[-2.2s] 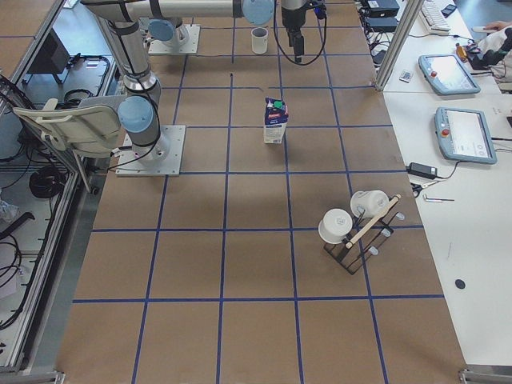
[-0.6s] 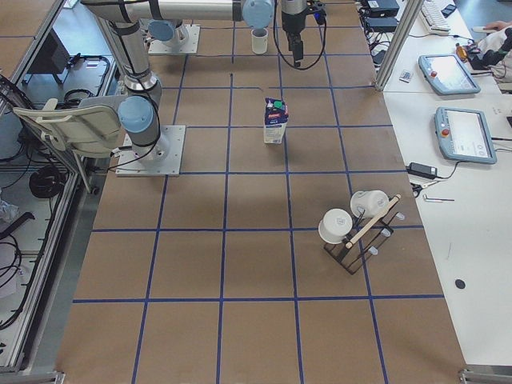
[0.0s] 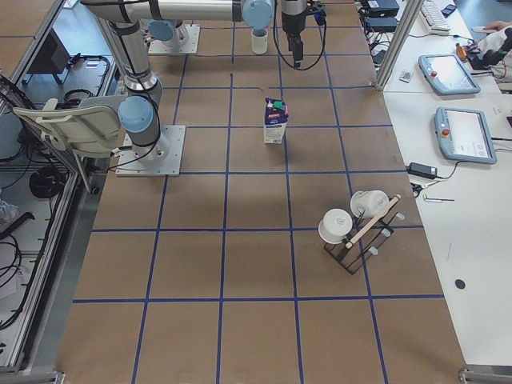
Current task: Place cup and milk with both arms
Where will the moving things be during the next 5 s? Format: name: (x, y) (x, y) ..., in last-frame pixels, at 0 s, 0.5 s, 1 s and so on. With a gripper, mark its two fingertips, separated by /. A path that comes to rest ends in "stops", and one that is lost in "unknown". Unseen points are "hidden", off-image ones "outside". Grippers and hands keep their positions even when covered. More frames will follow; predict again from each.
white cup: (259, 41) (259, 41) (259, 41) (259, 41) (259, 41) (259, 41) (259, 41) (259, 45) (258, 56) (258, 68) (258, 81)
robot's left gripper: outside outside outside outside (269, 8)/(269, 18) (261, 29)/(260, 39) (259, 36)/(259, 40) (260, 37)/(260, 37) (259, 48)/(259, 48) (258, 68)/(258, 69) (260, 66)/(261, 73)

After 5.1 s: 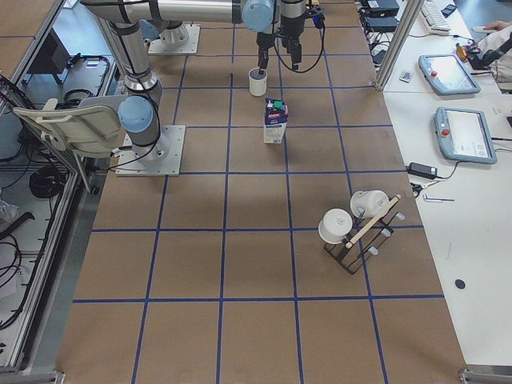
blue and white milk carton: (275, 122) (275, 122) (275, 122) (275, 121) (277, 113) (276, 103) (268, 88) stops
robot's left gripper: (261, 63)/(262, 71) (269, 25)/(268, 36) outside outside outside outside outside outside stops
robot's right gripper: (290, 54)/(295, 70) (288, 68)/(292, 84) (284, 89)/(286, 105) (276, 102)/(277, 117) (274, 106)/(275, 113) (277, 82)/(277, 88) (267, 69)/(267, 74) (264, 71)/(265, 76) (266, 68)/(266, 77) (286, 49)/(288, 66) (305, 39)/(309, 54)

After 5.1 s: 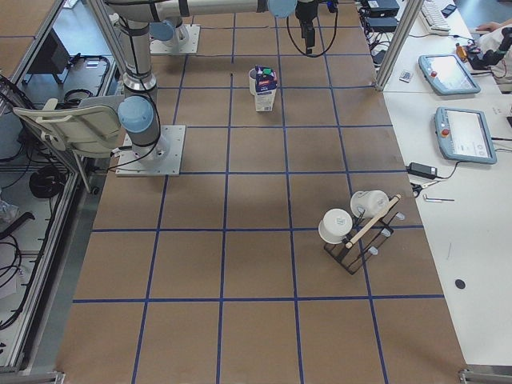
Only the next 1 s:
robot's right gripper: (305, 39)/(309, 54) (296, 40)/(300, 55) (293, 41)/(297, 56)

